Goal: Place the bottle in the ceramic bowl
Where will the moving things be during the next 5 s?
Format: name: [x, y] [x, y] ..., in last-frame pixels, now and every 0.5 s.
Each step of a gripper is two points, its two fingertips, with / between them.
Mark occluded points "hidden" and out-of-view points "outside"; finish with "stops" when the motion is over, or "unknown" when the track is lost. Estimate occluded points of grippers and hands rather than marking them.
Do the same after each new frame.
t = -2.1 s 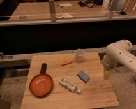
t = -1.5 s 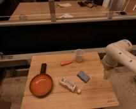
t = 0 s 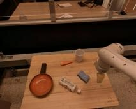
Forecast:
robot's right gripper: [98, 81]/[94, 66] [94, 84]/[89, 67] [90, 85]/[86, 69] [85, 86]/[80, 70] [80, 88]/[75, 73] [77, 90]/[72, 74] [76, 91]/[70, 75] [74, 91]/[69, 76] [73, 91]/[68, 77] stops

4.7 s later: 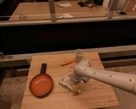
white plastic bottle: [69, 85] [69, 85] [69, 85] [68, 85] [68, 85] [67, 84] [66, 82] [62, 81] [59, 80] [54, 80] [49, 81]
robot's right gripper: [73, 91]/[68, 77] [73, 92]/[69, 78] [74, 92]/[69, 78] [73, 91]/[69, 80] [72, 87]/[71, 84] [72, 83]/[71, 82] [71, 81]/[70, 80] [68, 79]/[68, 79] [63, 78]/[62, 78] [58, 79]/[57, 78] [53, 79]/[52, 78]

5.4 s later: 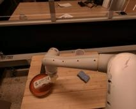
white plastic bottle: [44, 82] [43, 82] [42, 82] [41, 82] [40, 82] [40, 82] [40, 82] [40, 83] [42, 84] stops
robot's right gripper: [50, 79]/[50, 78] [49, 79]/[48, 78] [48, 79]/[48, 78] [47, 79]/[47, 78] [46, 79]/[46, 78] [46, 80]/[44, 77] [47, 81]/[43, 77] [49, 83]/[41, 74] [50, 84]/[40, 73] stops

